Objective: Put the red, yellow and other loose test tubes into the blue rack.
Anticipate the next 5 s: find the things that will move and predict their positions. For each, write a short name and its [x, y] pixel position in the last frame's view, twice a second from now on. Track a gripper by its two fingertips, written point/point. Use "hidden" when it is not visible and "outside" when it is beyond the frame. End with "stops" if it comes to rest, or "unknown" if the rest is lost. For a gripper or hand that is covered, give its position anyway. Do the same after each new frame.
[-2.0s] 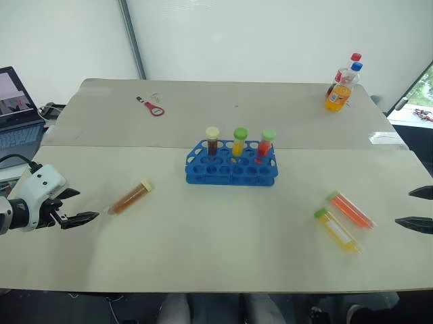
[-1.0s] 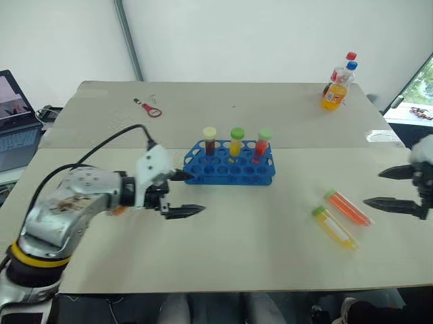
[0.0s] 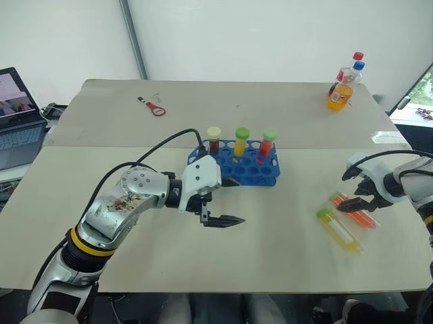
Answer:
red test tube with green cap: [354, 210] [354, 207] [283, 151] [267, 151] [265, 153] [264, 155] [265, 158] [266, 162] [270, 165] stops
left gripper: [239, 185]/[246, 220] [237, 186]/[242, 221] [204, 159]/[214, 189] [206, 159]/[216, 189] [206, 158]/[216, 189] [206, 156]/[216, 186] [212, 169]/[218, 202] [218, 185]/[219, 220] [225, 202]/[219, 240] [230, 202]/[225, 241] [235, 203]/[230, 241]
right gripper: [353, 193]/[336, 209] [350, 195]/[339, 207] [283, 138]/[272, 148] [269, 140]/[257, 147] [268, 142]/[255, 148] [267, 144]/[254, 150] [292, 159]/[275, 167] [322, 177]/[301, 189] [347, 192]/[328, 213] [341, 205]/[326, 221] [335, 217]/[324, 229]

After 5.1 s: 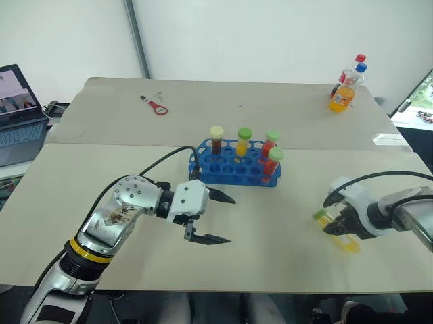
yellow test tube with green cap: [337, 232] [259, 185] [240, 152] [242, 150] [242, 155] [242, 160] [239, 163] [247, 163] stops
brown test tube with cream cap: hidden [133, 196] [132, 196] [131, 197] [131, 197] [130, 197] [129, 198] [135, 194] [135, 194] [134, 188] [212, 128]
left gripper: [236, 203]/[231, 242] [205, 171]/[211, 203] [200, 164]/[209, 195] [199, 162]/[209, 192] [198, 159]/[209, 189] [188, 158]/[199, 187] [140, 161]/[151, 190] [135, 172]/[146, 195] [140, 179]/[150, 197] [145, 178]/[151, 190] [216, 113]/[225, 124]
right gripper: [334, 219]/[323, 230] [259, 176]/[247, 184] [245, 143]/[230, 146] [248, 142]/[232, 145] [248, 149]/[232, 150] [250, 156]/[232, 160] [255, 169]/[233, 188] [231, 185]/[217, 213] [235, 187]/[221, 213] [246, 184]/[229, 209] [268, 184]/[251, 212]

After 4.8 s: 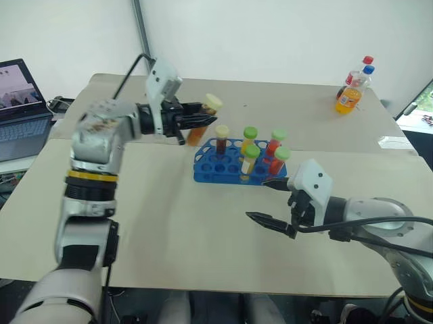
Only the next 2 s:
brown test tube with cream cap: [204, 120] [224, 140] [230, 148] [226, 155] [221, 161]
left gripper: [208, 106]/[218, 118] [227, 124]/[237, 133] [233, 135]/[244, 143] [223, 141]/[236, 156] [212, 146]/[229, 168]
right gripper: [261, 183]/[246, 213] [278, 185]/[258, 212] [284, 193]/[263, 219] [288, 183]/[265, 207] [292, 173]/[267, 195]

